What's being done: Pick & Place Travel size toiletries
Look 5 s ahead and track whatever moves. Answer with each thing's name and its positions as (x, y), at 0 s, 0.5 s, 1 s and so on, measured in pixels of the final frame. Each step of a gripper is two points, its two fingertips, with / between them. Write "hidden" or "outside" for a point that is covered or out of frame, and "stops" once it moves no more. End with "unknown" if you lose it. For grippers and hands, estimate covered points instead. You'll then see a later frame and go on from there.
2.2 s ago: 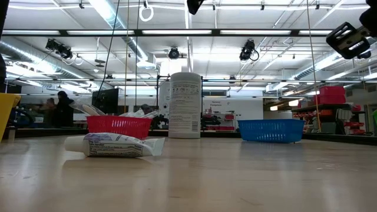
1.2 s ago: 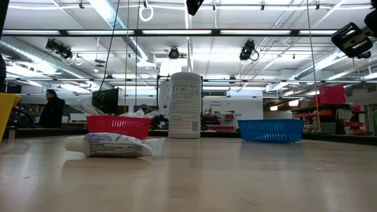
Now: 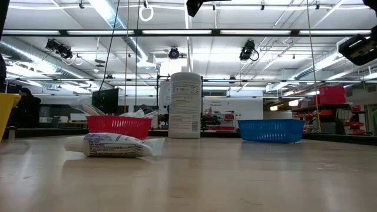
robot's left gripper: outside outside outside outside outside outside outside outside (142, 11)/(142, 11) (126, 26)/(126, 26) (106, 63)/(106, 63)
robot's right gripper: outside outside outside (360, 16)/(355, 19) (304, 4)/(303, 4) (291, 8)/(290, 8) (291, 8)/(290, 8) (291, 8)/(291, 9) (291, 8)/(291, 9) (291, 9)/(291, 9) (294, 22)/(294, 22)

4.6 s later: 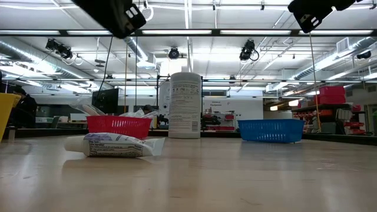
white toothpaste tube: (114, 145) (114, 145) (114, 145) (114, 145) (114, 145) (114, 145) (114, 145) (114, 146) (116, 138) (119, 131) (122, 123)
robot's left gripper: (121, 32)/(121, 32) (107, 65)/(107, 65) (86, 112)/(86, 112) (90, 127)/(80, 125) (89, 134)/(66, 130) (91, 144)/(71, 144) (89, 153)/(67, 154) (82, 153)/(66, 154) (80, 153)/(68, 154) (75, 154)/(64, 153) (85, 133)/(74, 131)
robot's right gripper: (291, 9)/(290, 9) (295, 25)/(295, 25) (297, 28)/(297, 28) (297, 29)/(297, 29) (298, 30)/(298, 30) stops

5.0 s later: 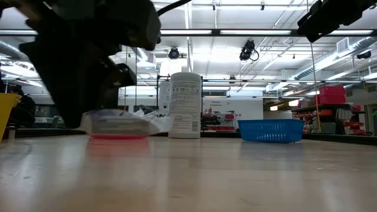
white toothpaste tube: (122, 123) (162, 72) (189, 30) (201, 4) hidden hidden hidden hidden hidden hidden hidden
robot's left gripper: (85, 133)/(74, 131) (139, 79)/(133, 74) (170, 43)/(167, 36) (191, 14)/(191, 6) outside outside outside outside outside outside outside
robot's right gripper: (299, 33)/(299, 33) (298, 30)/(298, 30) (296, 26)/(296, 26) (292, 17)/(292, 17) (287, 2)/(287, 2) outside outside outside outside outside outside

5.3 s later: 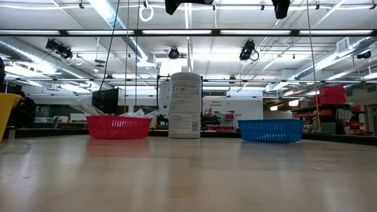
white toothpaste tube: hidden hidden hidden (213, 0) (213, 0) (213, 0) (213, 0) (213, 0) (213, 0) (214, 0) (225, 0)
robot's left gripper: (212, 0)/outside (211, 2)/outside (209, 6)/(211, 0) (207, 9)/(208, 4) (207, 9)/(208, 4) (206, 10)/(207, 5) (206, 11)/(207, 6) (206, 11)/(207, 5) (206, 11)/(208, 3) (202, 16)/outside outside

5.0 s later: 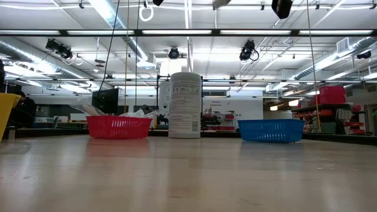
robot's right gripper: outside outside outside outside outside outside outside outside outside (334, 3)/(330, 10) outside

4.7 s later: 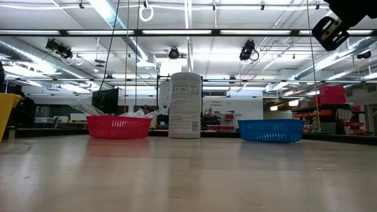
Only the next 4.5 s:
robot's left gripper: outside outside (107, 7)/(107, 7) (97, 31)/(97, 31) (91, 45)/(91, 45) (88, 44)/(88, 44) (88, 44)/(87, 43) (95, 49)/(94, 48) stops

